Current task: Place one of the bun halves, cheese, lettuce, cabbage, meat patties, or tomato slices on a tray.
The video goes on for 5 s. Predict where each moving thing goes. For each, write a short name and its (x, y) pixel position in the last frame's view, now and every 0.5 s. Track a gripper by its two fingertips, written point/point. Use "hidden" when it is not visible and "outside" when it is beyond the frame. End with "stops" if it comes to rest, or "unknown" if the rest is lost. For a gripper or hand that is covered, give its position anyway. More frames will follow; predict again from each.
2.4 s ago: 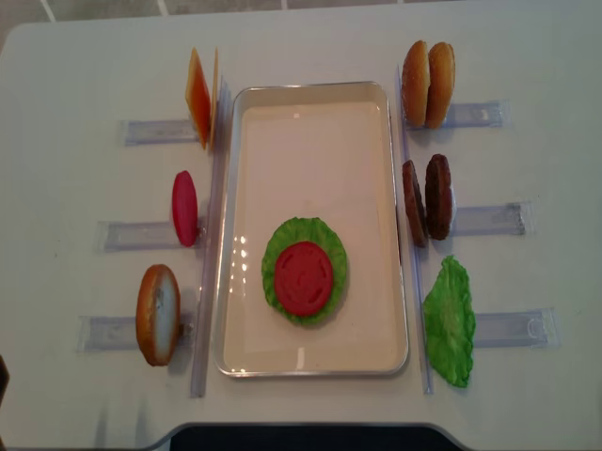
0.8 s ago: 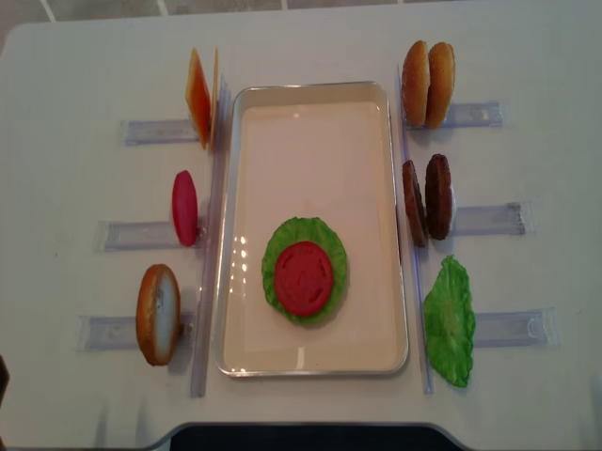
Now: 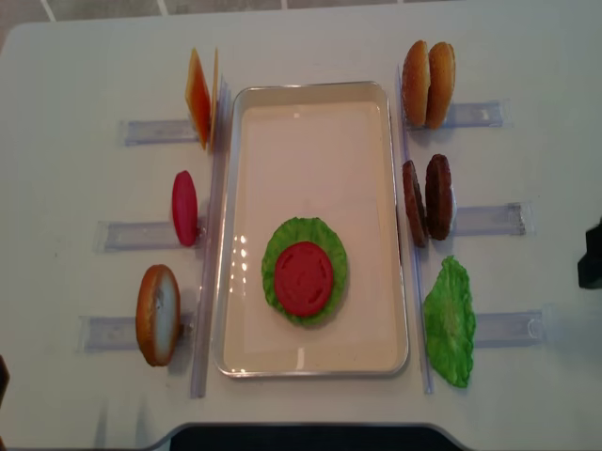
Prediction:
black robot gripper: (582, 286)/(600, 293) (568, 176)/(600, 184) (509, 144)/(575, 152) (446, 171)/(513, 174) (383, 199)/(450, 195) (363, 212)/(431, 203) (362, 218)/(426, 206) (367, 221)/(429, 206) (377, 220)/(431, 204) (387, 214)/(430, 201) (400, 212)/(426, 203)

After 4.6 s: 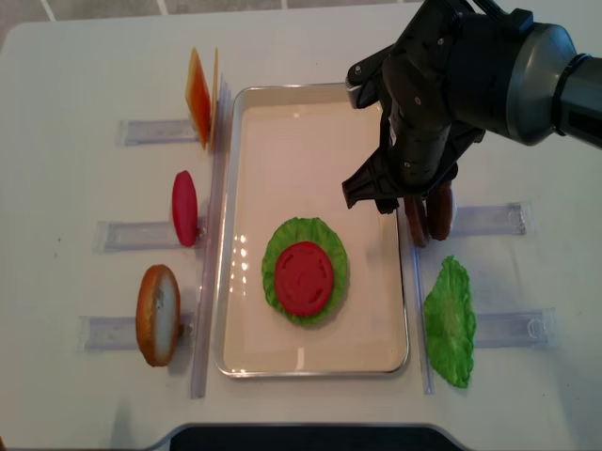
brown meat patty: (415, 203) (419, 202) (422, 201) (426, 184) (392, 184) (330, 224) (291, 231) (281, 252) (286, 263) (290, 263) (294, 264)
black robot gripper: (389, 213)/(429, 200) (403, 211)/(425, 204) (411, 208)/(427, 203) (418, 188)/(433, 182) (388, 182)/(401, 176) (334, 220)/(343, 212) (298, 229)/(308, 225) (288, 248)/(297, 246) (291, 258)/(299, 256) (295, 258)/(302, 256) (296, 259)/(307, 259)

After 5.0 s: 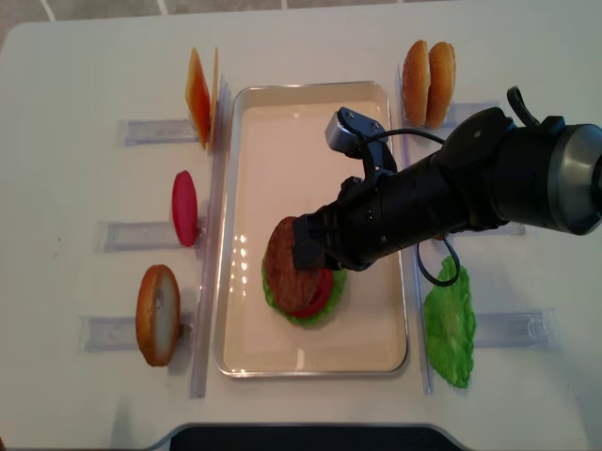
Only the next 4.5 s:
brown meat patty: (293, 264) (301, 265) (305, 270) stops
black robot gripper: (297, 258)/(306, 257) (287, 267)/(324, 276) (294, 248)/(333, 270) (380, 228)/(417, 257) (508, 219)/(536, 248) (579, 214)/(600, 242) outside outside outside outside

